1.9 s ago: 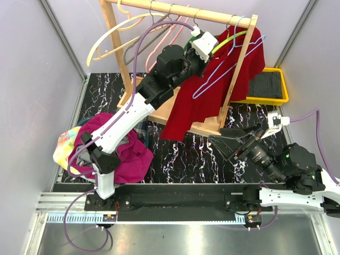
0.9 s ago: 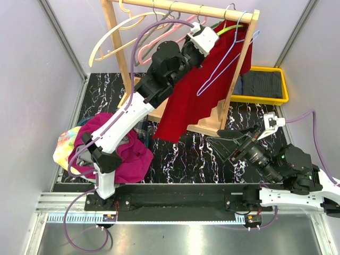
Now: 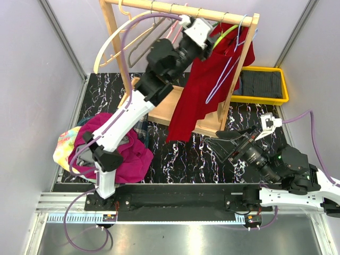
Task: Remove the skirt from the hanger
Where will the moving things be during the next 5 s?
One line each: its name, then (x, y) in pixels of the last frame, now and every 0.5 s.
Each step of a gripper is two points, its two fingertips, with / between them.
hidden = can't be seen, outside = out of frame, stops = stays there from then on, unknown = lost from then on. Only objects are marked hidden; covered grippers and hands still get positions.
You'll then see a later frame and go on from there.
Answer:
red pleated skirt: (211, 81) (205, 86) (210, 81) (215, 76) (216, 76) (220, 73) (216, 69) (206, 68) (192, 75) (173, 97) (163, 128)
lime green hanger: (223, 46) (223, 47) (223, 46) (224, 45) (224, 46) (225, 46) (222, 43) (213, 39) (196, 43) (176, 68) (167, 100)
robot's left gripper: (209, 24)/(219, 33) (213, 34)/(225, 46) (211, 42)/(221, 54) (210, 49)/(213, 52) (209, 48)/(211, 50) (210, 47)/(212, 49) (207, 39)/(209, 41) (192, 33)/(194, 35) (190, 33)/(192, 35) (156, 60)/(159, 62) (151, 110)/(153, 113)
robot's right gripper: (204, 138)/(215, 132) (207, 138)/(217, 132) (213, 137)/(222, 131) (212, 137)/(221, 131) (211, 137)/(221, 131) (211, 137)/(221, 131) (210, 138)/(220, 132) (206, 140)/(217, 134) (203, 141)/(215, 135) (210, 133)/(221, 127) (210, 125)/(221, 118)

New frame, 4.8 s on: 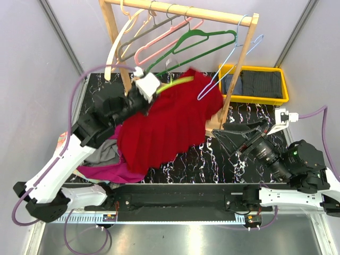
red pleated skirt: (166, 122) (157, 139) (149, 156) (150, 149) (151, 143) (151, 144) (153, 147) (156, 149) (158, 149) (160, 150) (162, 152)
lime green hanger: (171, 93) (160, 113) (149, 132) (154, 128) (160, 119) (158, 120) (160, 121) (162, 122) (161, 124) (160, 125) (160, 127)
robot's left gripper: (158, 92)/(160, 94) (131, 121)/(133, 124) (128, 134)/(129, 138) (136, 125)/(137, 128) (147, 113)/(148, 116) (140, 116)/(141, 119) (142, 117)/(144, 120) (144, 117)/(145, 121) (142, 121)/(143, 125) (139, 91)/(150, 119) (151, 113)/(155, 128)
robot's right gripper: (212, 130)/(222, 123) (187, 127)/(201, 118) (144, 133)/(159, 119) (145, 121)/(161, 108) (139, 133)/(154, 119) (155, 124)/(171, 109) (145, 114)/(165, 100) (144, 103)/(160, 92) (143, 105)/(143, 105) stops

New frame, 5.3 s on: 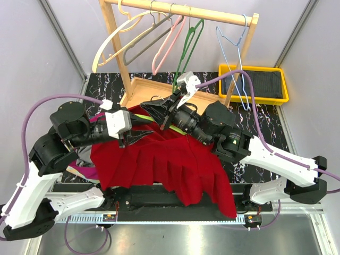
red pleated skirt: (163, 155) (161, 152) (161, 152) (162, 153) (162, 153) (162, 152) (161, 151) (151, 145) (144, 136) (145, 141) (148, 148)
lime green hanger: (159, 127) (159, 125) (158, 126) (155, 124) (150, 123) (147, 122) (146, 126) (129, 120) (121, 114) (120, 118) (127, 125)
robot's left gripper: (153, 123)/(155, 131) (146, 114)/(151, 133) (148, 113)/(153, 133) (152, 112)/(155, 123) (147, 111)/(149, 118) (147, 117)/(147, 117) (147, 117)/(147, 118) (127, 111)/(127, 112) (117, 100)/(117, 101) (122, 108)/(123, 109) (127, 114)/(127, 115)
robot's right gripper: (143, 103)/(143, 103) (143, 101)/(143, 101) (141, 102)/(141, 102) (140, 103)/(140, 103) (129, 100)/(129, 100) (126, 104)/(126, 103) (133, 115)/(147, 97) (189, 121)/(201, 106) (188, 136)/(202, 124) (175, 121)/(192, 108) (162, 118)/(180, 103)

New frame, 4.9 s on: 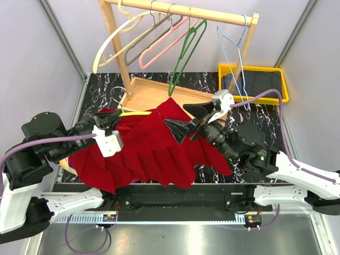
red pleated skirt: (149, 146) (148, 151) (149, 151) (149, 151) (150, 151) (162, 150) (178, 126) (187, 154) (160, 126) (152, 115) (154, 120)
lime green hanger: (125, 123) (130, 129) (130, 128) (130, 127) (131, 127) (141, 120) (164, 93) (182, 109) (144, 96) (131, 91) (131, 96)
robot's left gripper: (125, 112)/(126, 113) (132, 118)/(132, 119) (131, 118)/(131, 119) (132, 119)/(132, 119) (133, 117)/(133, 118) (142, 115)/(142, 116) (167, 76)/(167, 77) (179, 104)/(179, 105) (132, 75)/(133, 76) (129, 71)/(129, 72) (126, 82)/(127, 83)
robot's right gripper: (165, 119)/(183, 105) (154, 118)/(171, 103) (163, 118)/(177, 106) (167, 116)/(168, 115) (168, 107)/(169, 107) (151, 92)/(152, 92) (168, 71)/(168, 70) (156, 91)/(173, 75) (226, 88)/(241, 77) (206, 108)/(220, 102) (237, 94)/(245, 91)

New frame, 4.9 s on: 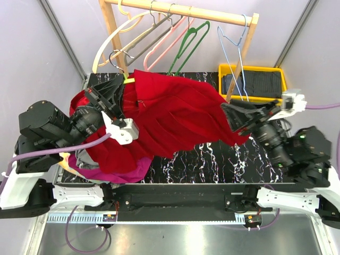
red pleated skirt: (154, 118) (155, 125) (154, 126) (152, 125) (150, 124) (165, 127) (172, 133) (200, 103) (190, 116) (174, 135) (181, 143)
lime green hanger: (130, 95) (134, 102) (133, 102) (132, 101) (131, 101) (136, 113) (154, 120) (201, 74) (185, 92) (157, 122) (174, 116)
robot's left gripper: (125, 77)/(126, 78) (131, 87)/(132, 88) (131, 87)/(131, 88) (129, 86)/(130, 87) (129, 85)/(129, 86) (132, 101)/(132, 102) (153, 113)/(153, 114) (197, 58)/(197, 59) (163, 100)/(163, 101) (155, 112)/(155, 113) (163, 110)/(163, 111)
robot's right gripper: (221, 103)/(230, 99) (223, 94)/(245, 85) (211, 117)/(220, 113) (212, 119)/(228, 112) (211, 119)/(212, 119) (235, 84)/(235, 84) (202, 64)/(202, 64) (211, 45)/(211, 45) (198, 64)/(198, 64) (190, 74)/(190, 74) (198, 77)/(206, 74)

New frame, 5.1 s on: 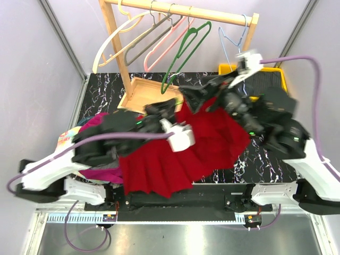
red pleated skirt: (183, 145) (181, 123) (186, 105) (205, 86) (206, 89) (210, 92) (214, 90) (205, 98) (190, 102) (150, 102) (139, 117)
lime green hanger: (179, 114) (178, 95) (174, 77) (174, 63) (179, 65) (184, 68) (195, 63) (192, 64) (164, 72) (96, 90) (95, 104)
robot's left gripper: (176, 101)/(176, 101) (173, 83)/(173, 84) (155, 43)/(156, 44) (163, 44)/(164, 45) (170, 48)/(171, 49) (176, 51)/(177, 52) (186, 40)/(186, 41) (184, 40)/(184, 41) (175, 43)/(176, 44) (90, 63)/(91, 64) (89, 87)/(90, 88)
robot's right gripper: (181, 86)/(202, 77) (221, 84)/(240, 74) (174, 137)/(179, 111) (129, 172)/(144, 151) (124, 158)/(143, 144) (146, 126)/(146, 125) (144, 146)/(144, 146) (168, 165)/(168, 165) (204, 178)/(204, 178) (182, 154)/(200, 144) (180, 128)/(197, 108)

